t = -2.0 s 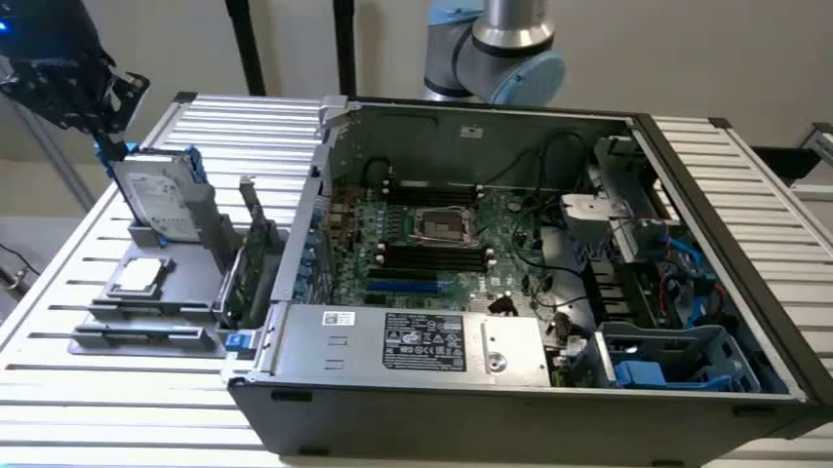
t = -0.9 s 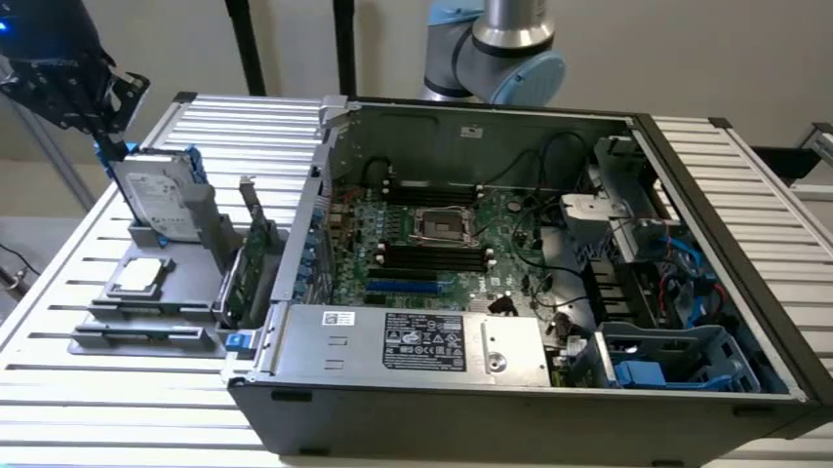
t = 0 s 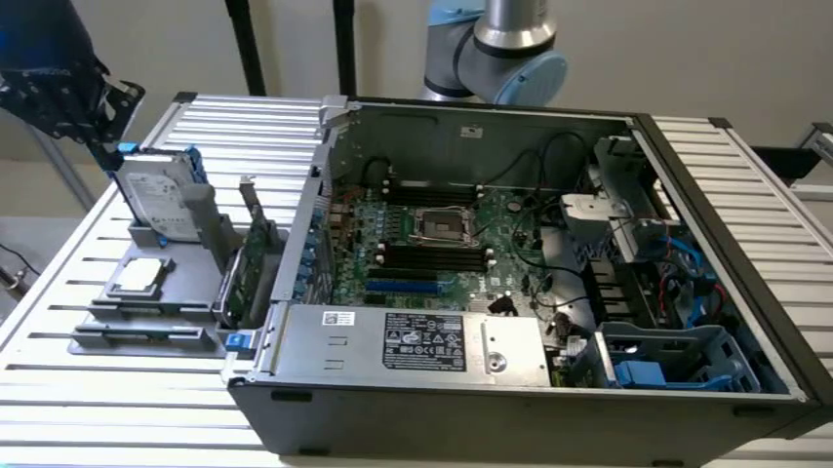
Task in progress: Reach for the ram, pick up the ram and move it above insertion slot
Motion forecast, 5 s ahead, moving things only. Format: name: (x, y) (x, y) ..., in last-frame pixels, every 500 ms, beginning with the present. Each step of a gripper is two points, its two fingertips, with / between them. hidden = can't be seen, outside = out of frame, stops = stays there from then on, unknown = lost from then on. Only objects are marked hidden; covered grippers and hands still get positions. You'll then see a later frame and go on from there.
gripper: (115, 163)/(114, 163) (109, 175)/(108, 175) (105, 188)/(104, 188) (104, 200)/(103, 200) (106, 212)/(105, 212) (108, 224)/(108, 224) stops

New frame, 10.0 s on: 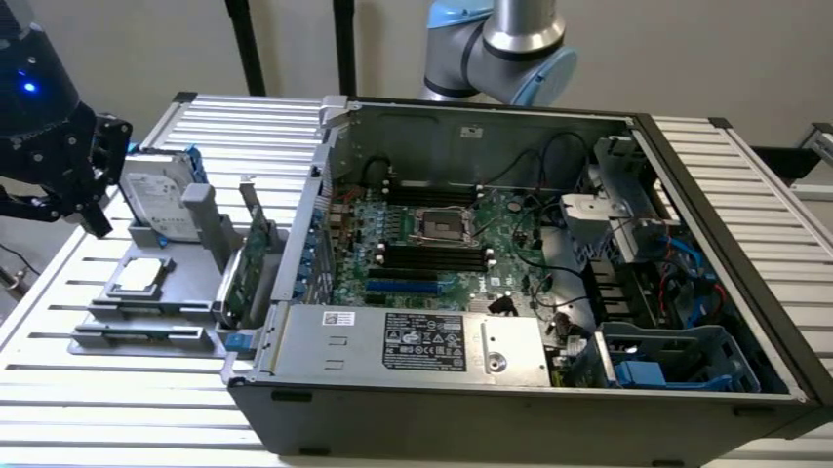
gripper: (101, 231)/(100, 231) (100, 232)/(100, 232) (100, 233)/(99, 233) (99, 233)/(99, 234) (99, 234)/(99, 235) (98, 235)/(98, 235) (99, 234)/(97, 235) (105, 227)/(91, 243) (109, 228)/(91, 249) (113, 235)/(96, 256) (117, 242)/(100, 263)

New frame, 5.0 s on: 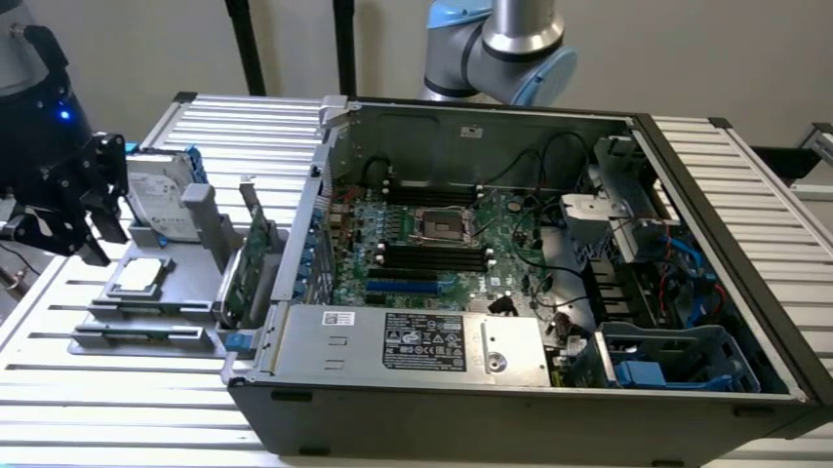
gripper: (117, 242)/(100, 263) (120, 249)/(104, 270) (123, 256)/(107, 277) (127, 263)/(111, 284) (130, 270)/(114, 291) (132, 277)/(117, 298) (132, 285)/(118, 307) (131, 296)/(116, 318) (133, 302)/(118, 325) (137, 307)/(123, 330) (141, 312)/(127, 334)

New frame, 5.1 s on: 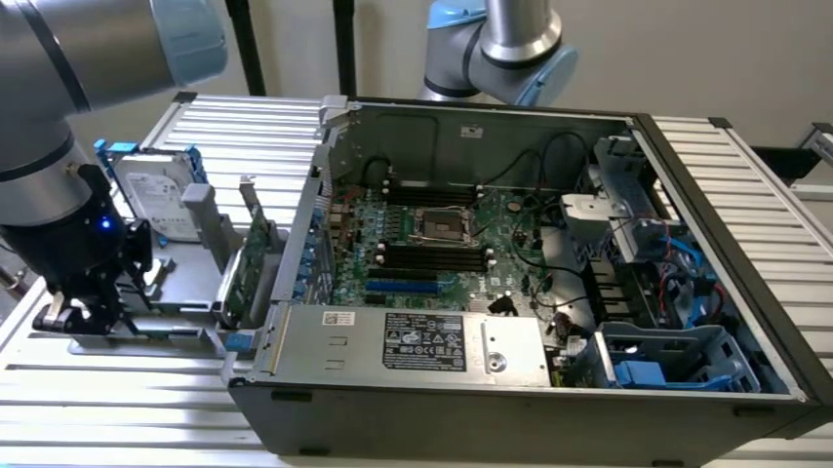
gripper: (142, 313)/(128, 335) (145, 318)/(132, 340) (150, 321)/(137, 343) (150, 321)/(138, 343) (151, 322)/(139, 343) (151, 322)/(140, 344) (152, 324)/(141, 346) (152, 326)/(142, 347) (152, 327)/(142, 348) (151, 327)/(141, 349) (147, 335)/(144, 341)

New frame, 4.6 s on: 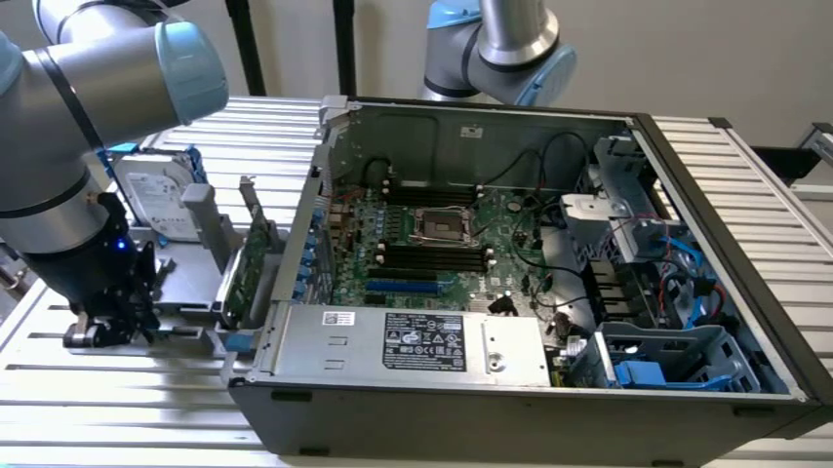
green RAM stick: (139, 334) (139, 334) (137, 331) (131, 325) (125, 318) (119, 311) (114, 303) (111, 289) (108, 275) (105, 262) (102, 247)
gripper: (151, 328)/(142, 348) (147, 336)/(145, 341) (147, 337)/(145, 340) (146, 336)/(145, 339) (140, 328)/(139, 331) (132, 317)/(130, 320) (123, 305)/(122, 308) (117, 290)/(115, 293) (116, 276)/(114, 279) (115, 262)/(113, 265) (115, 247)/(113, 250)

